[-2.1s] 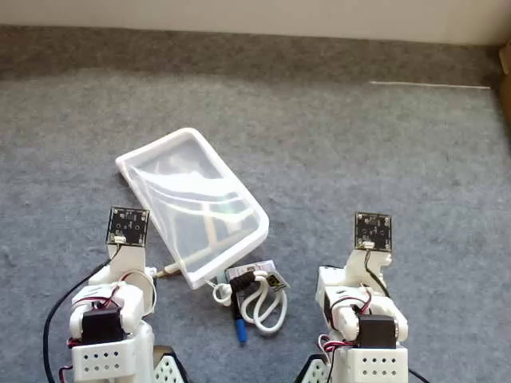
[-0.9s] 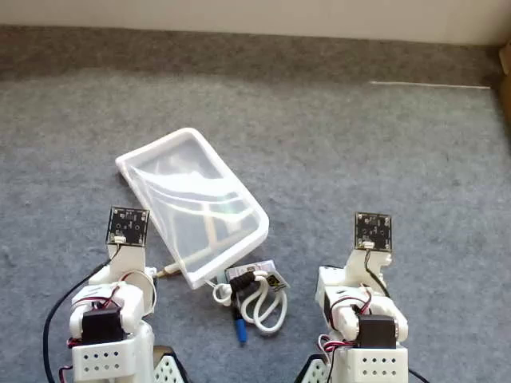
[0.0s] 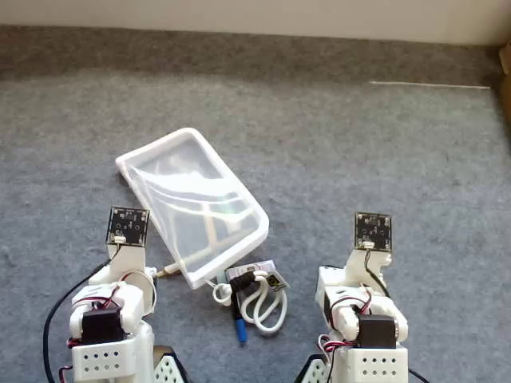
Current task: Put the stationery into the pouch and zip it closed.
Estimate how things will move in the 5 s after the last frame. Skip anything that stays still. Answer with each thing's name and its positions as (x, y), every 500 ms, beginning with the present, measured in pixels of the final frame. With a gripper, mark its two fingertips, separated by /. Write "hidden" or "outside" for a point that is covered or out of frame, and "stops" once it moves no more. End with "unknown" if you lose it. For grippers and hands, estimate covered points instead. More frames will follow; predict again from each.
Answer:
right gripper: (347, 277)/(353, 278) (347, 277)/(353, 278) (347, 277)/(353, 278) (347, 277)/(353, 278) (347, 277)/(353, 278) (347, 277)/(353, 278) (347, 277)/(353, 278) (338, 250)/(344, 251) (322, 242)/(329, 241) (302, 239)/(316, 235) (276, 256)/(295, 241)

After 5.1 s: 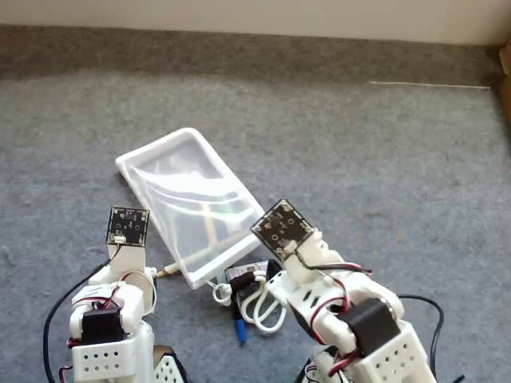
left gripper: (138, 281)/(132, 281) (138, 281)/(132, 281) (138, 281)/(132, 281) (138, 281)/(132, 281) (138, 281)/(132, 281) (138, 281)/(132, 281) (138, 281)/(132, 281) (138, 281)/(132, 281) (138, 281)/(132, 281) (130, 281)/(123, 281) (138, 276)/(122, 274)
right gripper: (271, 260)/(291, 243) (248, 292)/(265, 266) (245, 295)/(260, 267) (241, 299)/(254, 269) (240, 300)/(252, 271) (240, 301)/(251, 274) (240, 301)/(249, 279) (240, 300)/(247, 287) (241, 298)/(246, 289) (238, 289)/(243, 280) (233, 275)/(239, 266)

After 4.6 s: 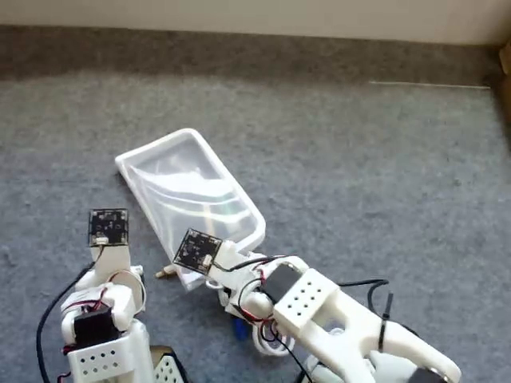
translucent white zipper pouch: (191, 207) (191, 200) (192, 194) (192, 188) (192, 186) (189, 178) (188, 176) (187, 176) (186, 176) (184, 176) (190, 176)
left gripper: (128, 281)/(121, 282) (140, 275)/(123, 272) (153, 269)/(125, 262) (165, 263)/(127, 252) (177, 265)/(140, 250) (165, 256)/(152, 252) (154, 251)/(147, 249) (145, 247)/(138, 246) (140, 248)/(133, 247) (137, 248)/(131, 247) (145, 244)/(120, 243)
right gripper: (237, 286)/(243, 278) (232, 272)/(238, 264) (226, 257)/(234, 249) (221, 242)/(229, 235) (220, 241)/(228, 235) (220, 241)/(228, 235) (222, 241)/(230, 234) (224, 240)/(232, 234) (244, 237)/(252, 231) (256, 233)/(264, 227) (256, 233)/(264, 228)

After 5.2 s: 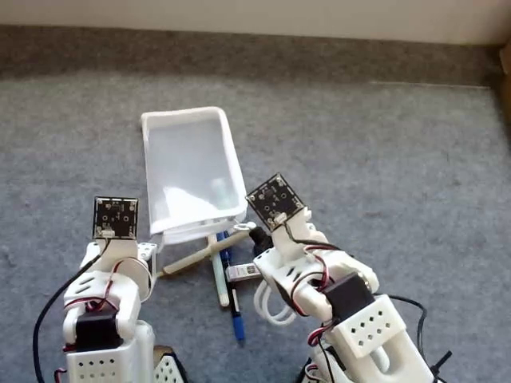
translucent white zipper pouch: (193, 176) (199, 170) (203, 165) (198, 171) (186, 177) (164, 183) (156, 189) (149, 193) (143, 193) (125, 194) (119, 195)
left gripper: (150, 241)/(113, 240) (154, 234)/(115, 233) (159, 224)/(122, 222) (151, 230)/(135, 228) (138, 235)/(131, 233) (119, 231)/(113, 230) (107, 218)/(100, 217) (97, 206)/(90, 206) (88, 203)/(80, 204) (69, 203)/(61, 204) (63, 205)/(56, 207)
right gripper: (255, 234)/(263, 228) (255, 234)/(263, 229) (255, 234)/(263, 229) (253, 237)/(262, 231) (257, 245)/(276, 229) (262, 245)/(293, 225) (268, 238)/(298, 220) (269, 235)/(300, 218) (262, 232)/(291, 216) (247, 223)/(274, 208) (210, 204)/(236, 188)

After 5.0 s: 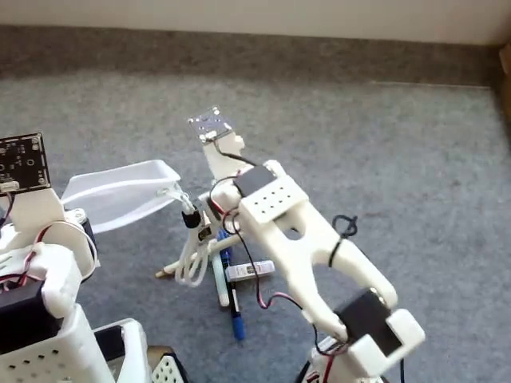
translucent white zipper pouch: (119, 195) (119, 195) (113, 194) (113, 193) (113, 193) (113, 193) (120, 191) (155, 180) (190, 168) (197, 162) (196, 160)
green and white glue stick: (228, 207) (228, 211) (228, 211) (244, 205) (247, 205) (248, 207) (251, 205) (264, 187) (277, 170) (290, 156) (282, 156)
left gripper: (63, 205)/(56, 207) (63, 205)/(56, 207) (64, 204)/(57, 206) (62, 204)/(55, 206) (62, 205)/(55, 206) (62, 205)/(55, 207) (69, 203)/(61, 204) (100, 186)/(93, 187) (132, 169)/(125, 169) (137, 162)/(130, 162) (137, 161)/(130, 161)
right gripper: (210, 204)/(236, 188) (204, 198)/(230, 183) (207, 199)/(232, 184) (226, 197)/(248, 185) (232, 195)/(252, 186) (234, 194)/(252, 187) (238, 189)/(254, 184) (251, 168)/(269, 164) (264, 147)/(283, 144) (277, 132)/(298, 127) (266, 136)/(289, 127)

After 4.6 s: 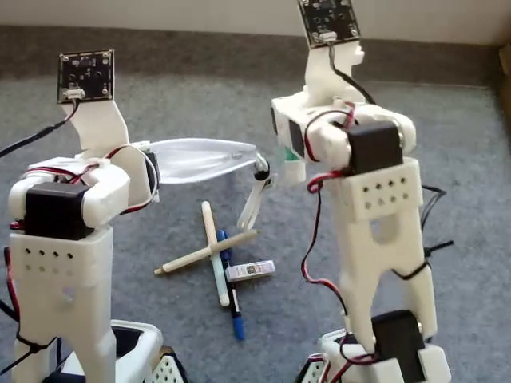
green and white glue stick: (292, 154) (280, 156) (267, 159) (262, 181) (260, 196) (250, 190) (224, 151) (207, 141) (194, 136) (197, 148) (198, 159)
right gripper: (279, 129)/(301, 124) (263, 138)/(286, 127) (246, 147)/(272, 131) (240, 174)/(265, 156) (240, 192)/(261, 171) (232, 183)/(253, 162) (208, 135)/(229, 118) (193, 122)/(213, 106) (179, 118)/(198, 104) (181, 133)/(199, 119) (182, 149)/(199, 135)

